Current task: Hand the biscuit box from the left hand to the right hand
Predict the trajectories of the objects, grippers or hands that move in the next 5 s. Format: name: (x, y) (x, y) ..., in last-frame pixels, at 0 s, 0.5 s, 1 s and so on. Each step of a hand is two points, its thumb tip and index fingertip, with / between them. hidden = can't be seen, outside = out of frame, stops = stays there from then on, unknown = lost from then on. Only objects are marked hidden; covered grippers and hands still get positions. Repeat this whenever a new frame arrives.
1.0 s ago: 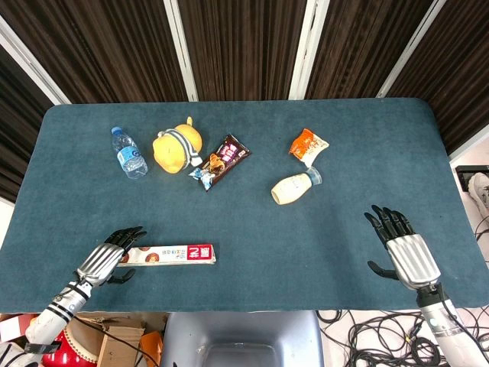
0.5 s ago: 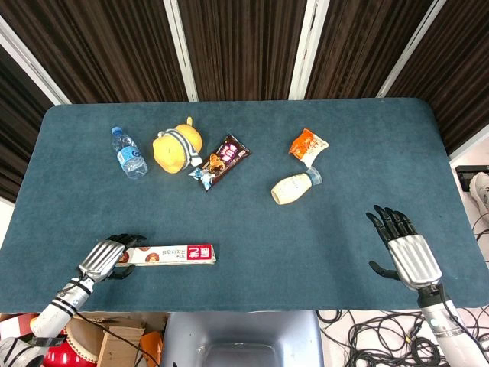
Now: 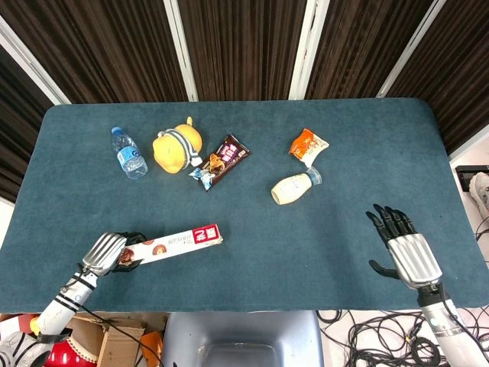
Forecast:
long white and red biscuit box: (169, 245) (203, 246) (212, 248) (210, 246) (213, 250) (213, 251) (209, 251) (222, 239) (278, 235) (300, 248) (300, 249)
left robot hand: (142, 260)/(147, 240) (169, 259)/(179, 237) (178, 258)/(188, 237) (177, 257)/(186, 236) (183, 260)/(192, 239) (182, 261)/(192, 240) (177, 260)/(187, 239) (167, 261)/(179, 218) (125, 245)/(129, 201) (125, 246)/(129, 203) (103, 258)/(104, 215)
right robot hand: (370, 261)/(366, 212) (317, 244)/(308, 191) (271, 244)/(256, 192) (257, 255)/(241, 213) (247, 258)/(238, 232) (246, 259)/(238, 235) (242, 258)/(235, 234) (262, 247)/(258, 224) (313, 245)/(311, 224) (338, 243)/(331, 222) (384, 253)/(383, 204)

